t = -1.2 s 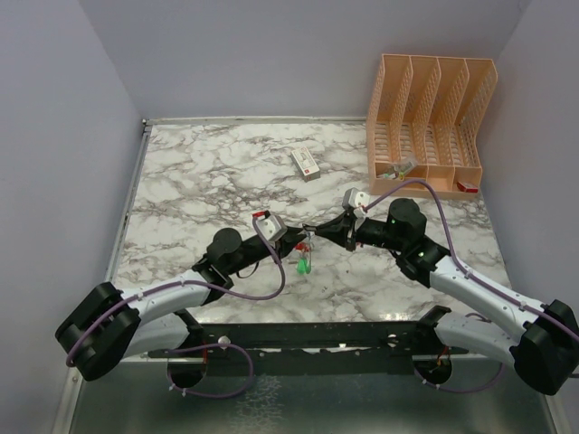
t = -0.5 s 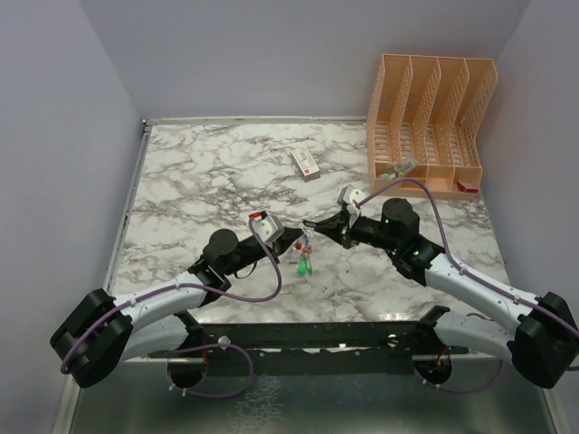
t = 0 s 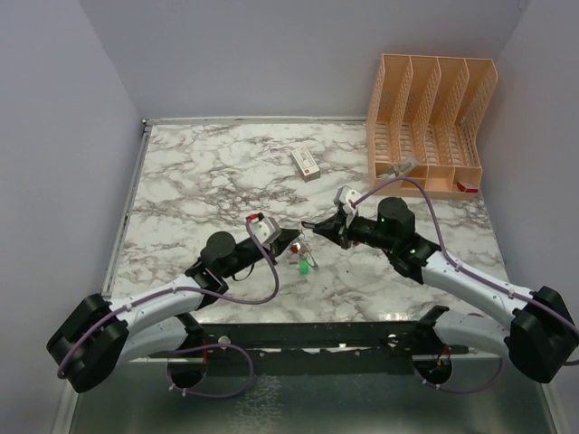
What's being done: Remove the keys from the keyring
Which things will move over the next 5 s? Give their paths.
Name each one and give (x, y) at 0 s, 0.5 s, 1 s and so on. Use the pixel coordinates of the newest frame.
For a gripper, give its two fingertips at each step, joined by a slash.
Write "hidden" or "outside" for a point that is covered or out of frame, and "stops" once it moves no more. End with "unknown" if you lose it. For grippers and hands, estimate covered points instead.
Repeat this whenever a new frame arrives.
key with black tag: (309, 225) (314, 223) (313, 227) (313, 227) (313, 227) (316, 222) (323, 213) (346, 223) hidden hidden hidden
robot's left gripper: (301, 232)/(301, 232) (298, 229)/(303, 236) (303, 226)/(308, 235) (306, 231)/(308, 234) (309, 231)/(310, 231) (307, 232)/(307, 232) (304, 234)/(304, 234) (297, 231)/(297, 231) (287, 229)/(287, 229) stops
robot's right gripper: (315, 226)/(316, 225) (318, 224)/(318, 224) (317, 229)/(318, 228) (317, 229)/(317, 228) (317, 229)/(317, 229) (322, 223)/(323, 222) (327, 214)/(327, 214) (347, 222)/(348, 222) (361, 232)/(363, 233) (355, 225)/(372, 225) (328, 238)/(342, 231)

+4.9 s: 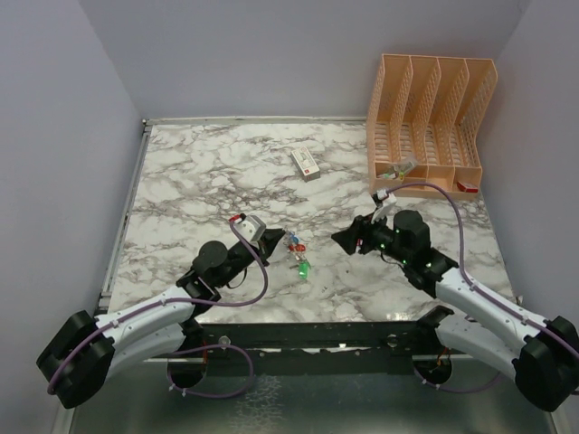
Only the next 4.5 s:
large metal keyring with coloured tagged keys: (286, 249) (287, 249) (288, 248) (284, 232) (285, 231) (289, 230) (288, 239) (289, 251) stops
robot's left gripper: (285, 230)/(285, 230) (287, 231)/(287, 231) (289, 230)/(289, 230) (287, 213)/(287, 213) (276, 199)/(276, 199) (306, 244)/(306, 244) (302, 259)/(304, 264) (286, 241)/(300, 250) (251, 225)/(282, 230) (204, 205)/(238, 205)
robot's right gripper: (333, 235)/(346, 229) (308, 242)/(320, 232) (292, 253)/(303, 242) (295, 250)/(307, 238) (314, 246)/(328, 234) (316, 246)/(333, 234) (315, 250)/(332, 238) (315, 250)/(332, 238) (339, 230)/(369, 224) (390, 202)/(426, 209)

